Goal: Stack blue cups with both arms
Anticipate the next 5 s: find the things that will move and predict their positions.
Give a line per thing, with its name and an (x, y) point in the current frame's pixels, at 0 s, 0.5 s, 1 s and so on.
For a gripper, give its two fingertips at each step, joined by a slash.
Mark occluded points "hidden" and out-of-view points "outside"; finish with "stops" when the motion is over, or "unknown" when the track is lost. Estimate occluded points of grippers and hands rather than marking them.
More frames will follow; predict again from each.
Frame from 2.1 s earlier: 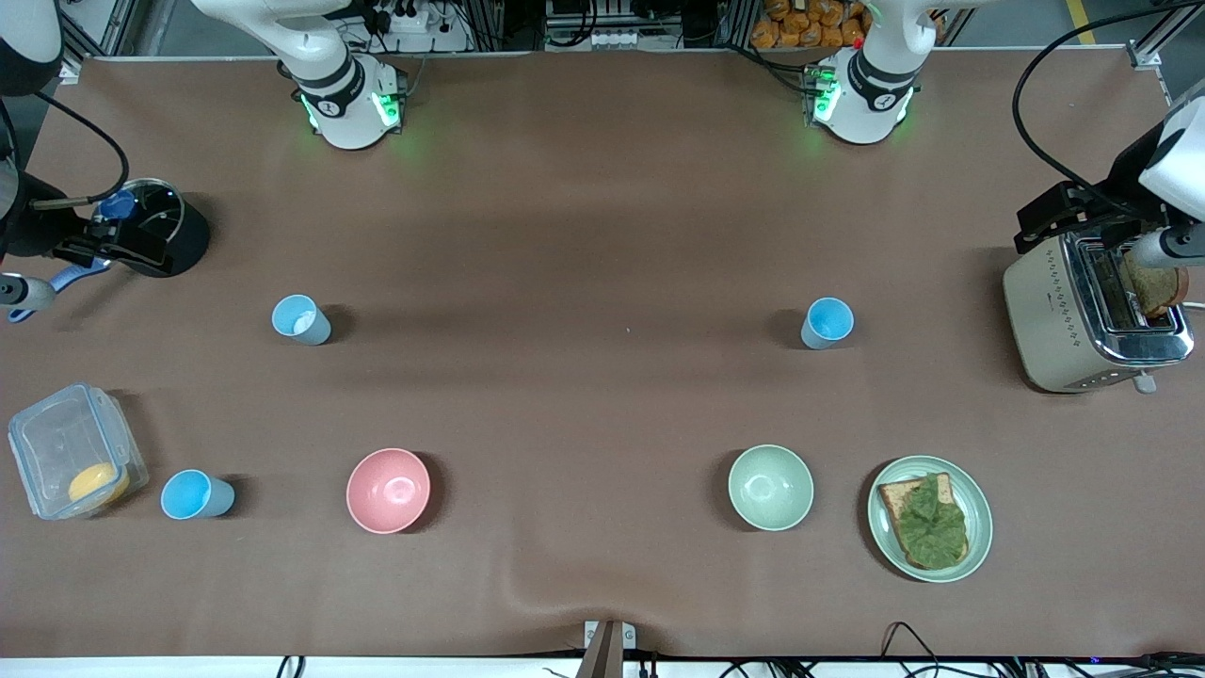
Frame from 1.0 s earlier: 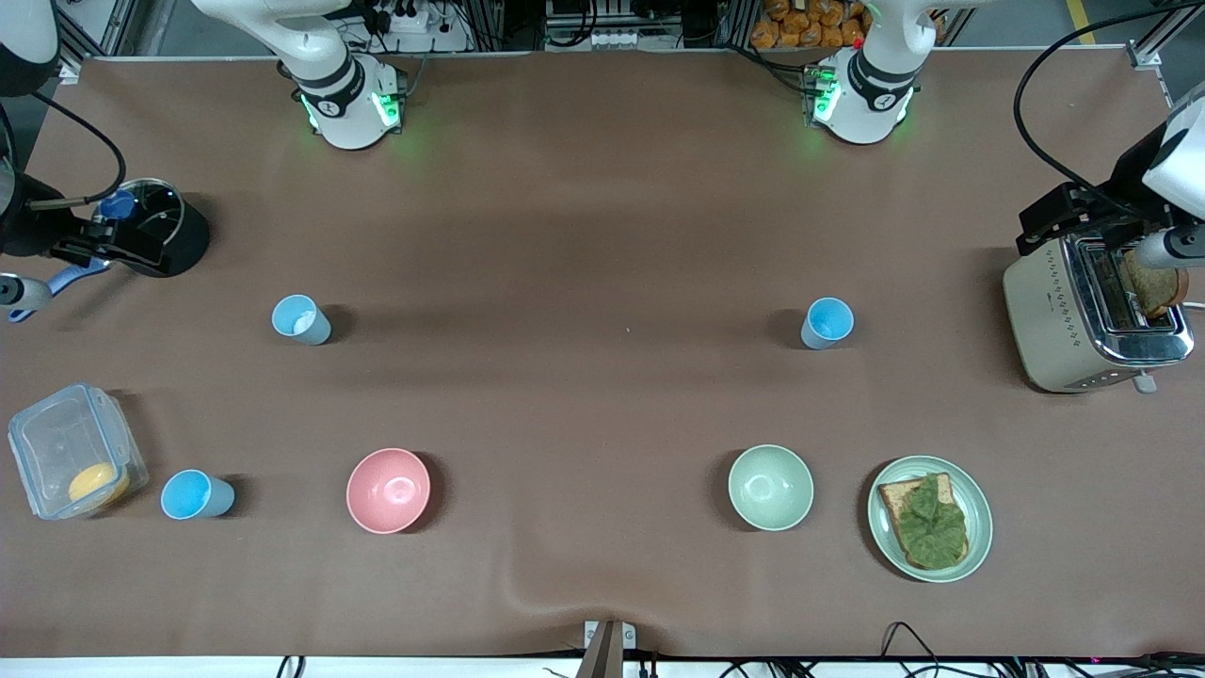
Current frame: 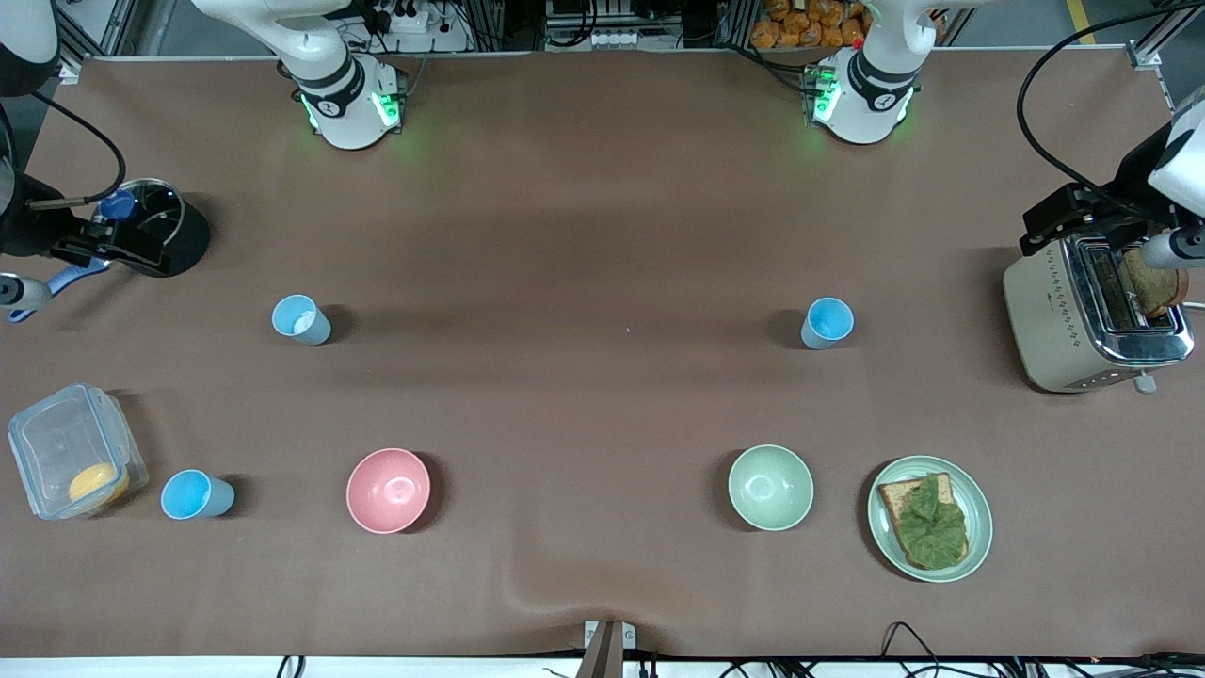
robot's right gripper: (92, 260)/(165, 266) (92, 260)/(165, 266) (92, 260)/(165, 266) (91, 260)/(164, 266) (90, 260)/(162, 266) (94, 257)/(166, 262) (132, 289)/(198, 292) (193, 338)/(249, 337) (217, 337)/(266, 331) (235, 328)/(280, 320) (250, 322)/(289, 314)

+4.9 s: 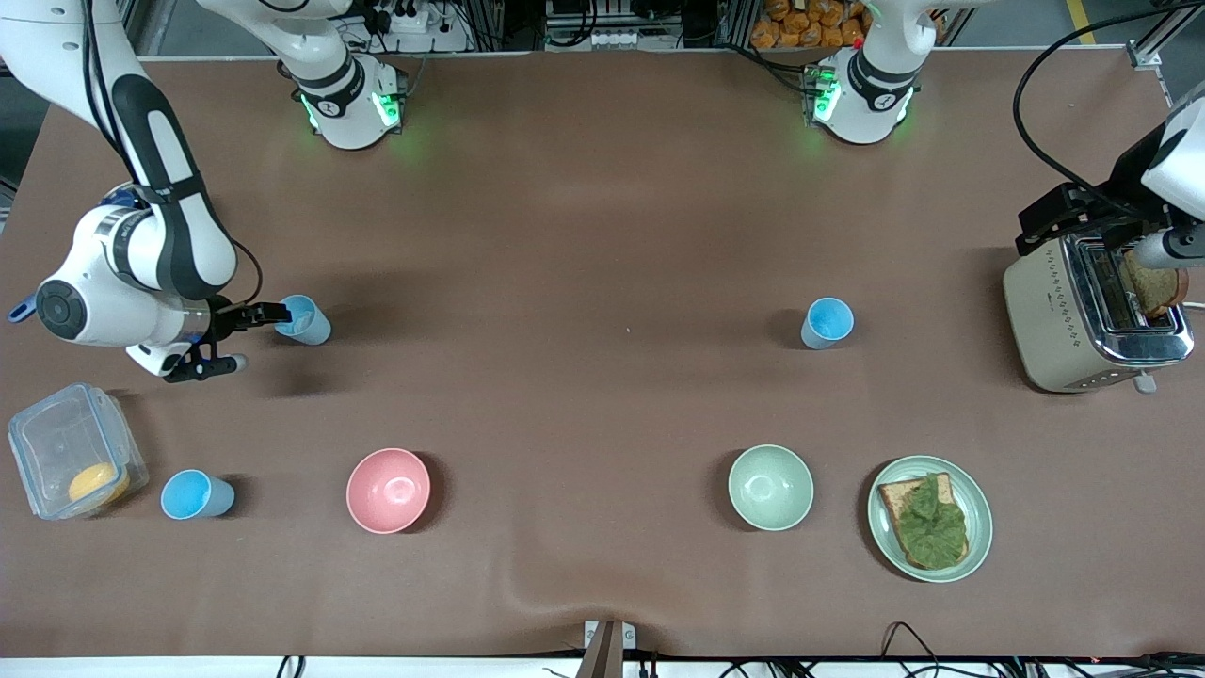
light blue cup: (301, 320) (306, 317) (317, 317) (407, 317) (533, 312) (558, 316) (582, 321) stops
robot's left gripper: (1023, 249)/(1103, 245) (1023, 249)/(1103, 245) (1024, 249)/(1103, 245) (1056, 262)/(1134, 253) (1037, 262)/(1116, 256) (1031, 253)/(1110, 248) (1054, 235)/(1135, 227) (1062, 195)/(1144, 184) (1087, 214)/(1173, 200) (1039, 204)/(1122, 198) (980, 238)/(1056, 237)
robot's right gripper: (244, 324)/(286, 316) (272, 316)/(292, 311) (292, 317)/(293, 317) (385, 318)/(386, 317) (530, 310)/(531, 310) (572, 313)/(574, 313) (555, 321)/(587, 321) (433, 340)/(487, 343) (295, 349)/(352, 352) (170, 320)/(232, 328) (60, 250)/(131, 255)

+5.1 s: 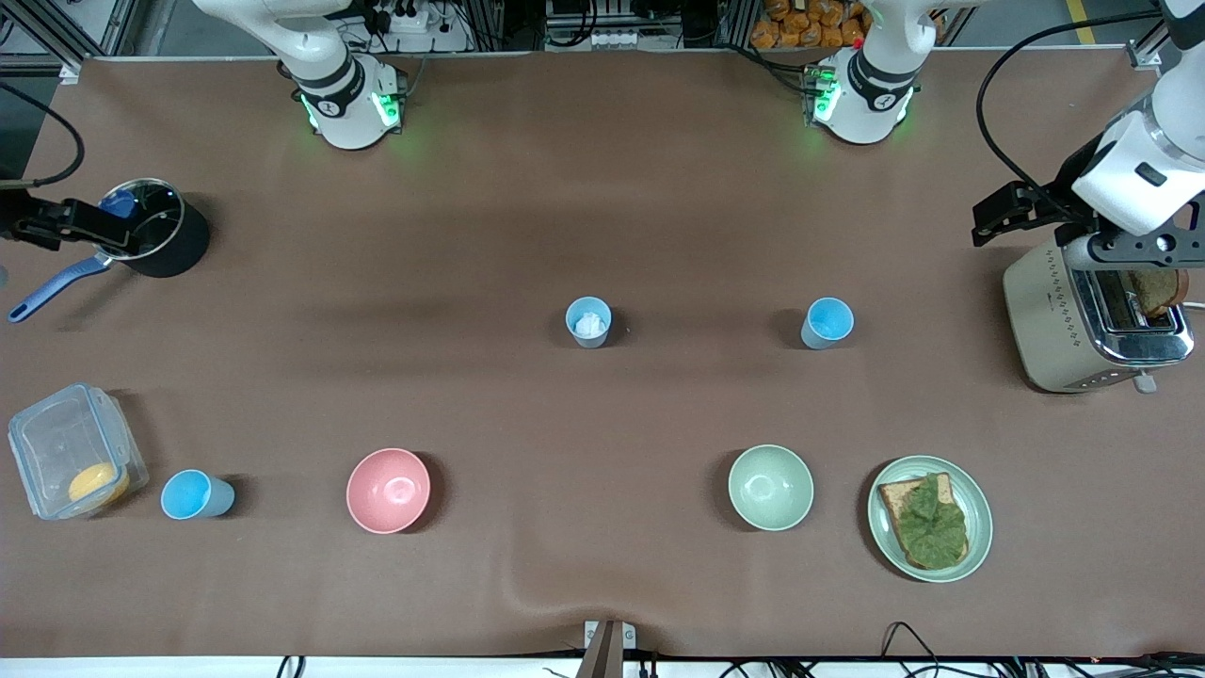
blue cup: (827, 322) (827, 322) (827, 322) (827, 322) (827, 322) hidden hidden hidden hidden (800, 339) (716, 314)
robot's left gripper: (978, 240)/(1054, 239) (967, 269)/(1038, 267) (911, 305)/(976, 305) (825, 320)/(880, 323) (775, 325)/(826, 326) (773, 330)/(823, 331) (780, 331)/(829, 331) (789, 329)/(824, 331) (810, 330)/(812, 331) (803, 335)/(805, 335) (696, 297)/(698, 298)

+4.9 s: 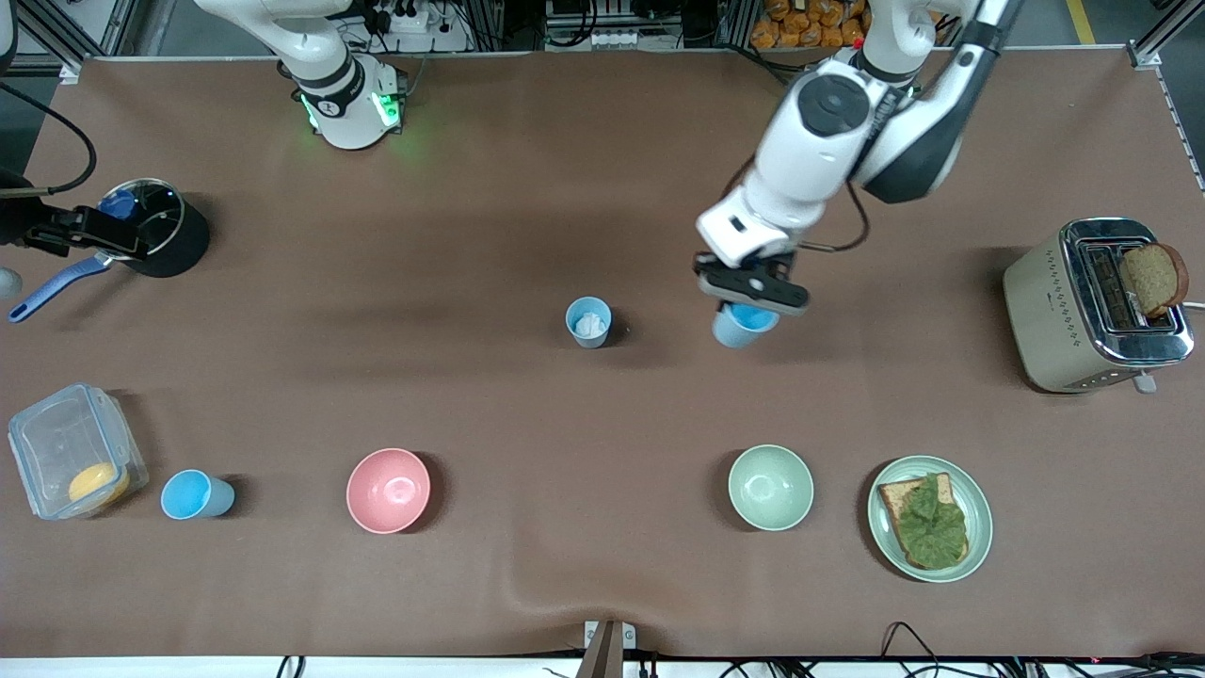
blue cup: (744, 322) (641, 294) (607, 309) (597, 310) (593, 309) stops
robot's left gripper: (720, 307)/(722, 308) (613, 279)/(614, 279) (586, 298)/(588, 298) (574, 295)/(576, 296) (571, 294)/(572, 294) (574, 298)/(576, 298) (569, 293)/(573, 294) (563, 291)/(577, 294) (568, 306)/(607, 311) (719, 327)/(783, 327) (927, 256)/(1000, 251)

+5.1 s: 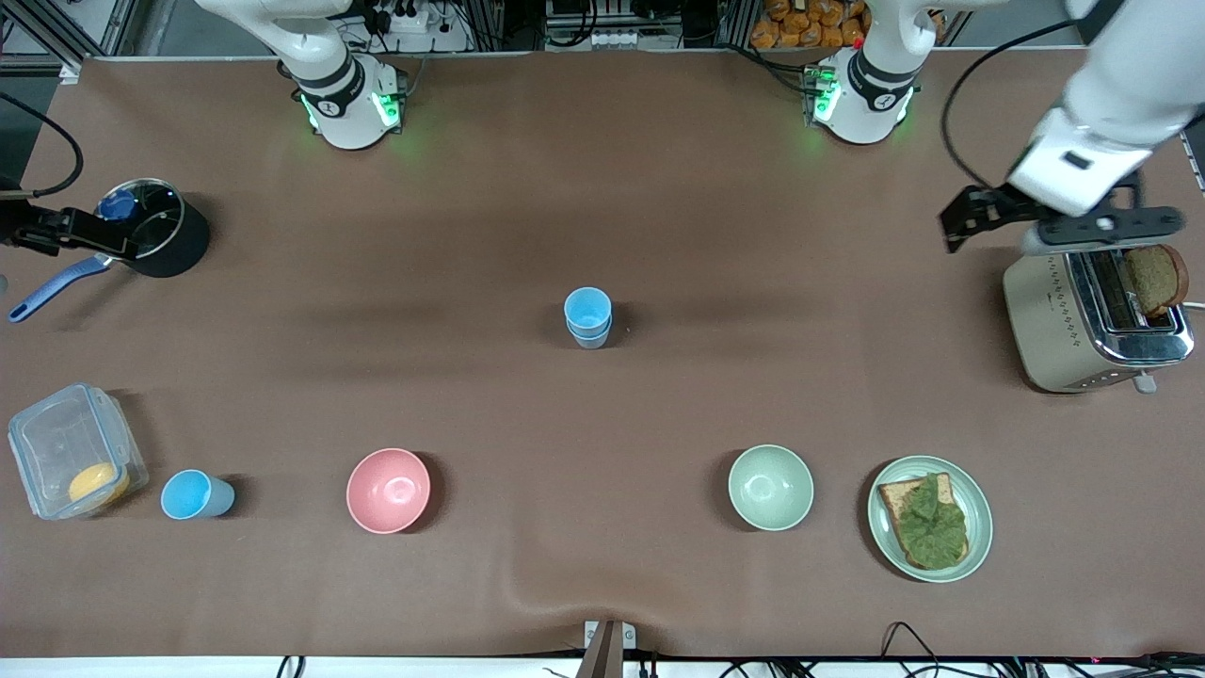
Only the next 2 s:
robot's left gripper: (951, 249)/(1025, 243) (1014, 249)/(1087, 244) (1011, 281)/(1082, 272) (1008, 299)/(1079, 286) (995, 291)/(1065, 276)

